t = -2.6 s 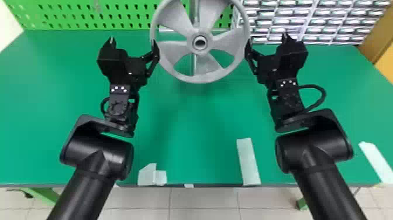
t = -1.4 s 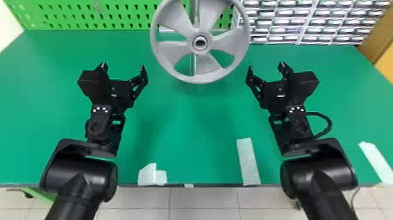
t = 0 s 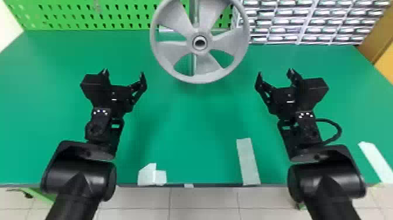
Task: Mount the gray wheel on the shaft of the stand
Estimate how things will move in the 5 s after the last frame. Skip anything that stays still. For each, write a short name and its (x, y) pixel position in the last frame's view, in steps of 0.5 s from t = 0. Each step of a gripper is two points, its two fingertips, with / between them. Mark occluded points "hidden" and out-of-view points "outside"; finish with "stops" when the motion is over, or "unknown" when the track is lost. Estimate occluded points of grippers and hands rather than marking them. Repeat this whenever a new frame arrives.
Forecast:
robot's left gripper: (108, 68)/(141, 71) (103, 70)/(136, 72) (104, 70)/(137, 72) (103, 73)/(136, 75) stops
robot's right gripper: (264, 70)/(291, 67) (266, 72)/(294, 71) (266, 74)/(294, 72) (264, 76)/(291, 74) (263, 77)/(290, 75) stops

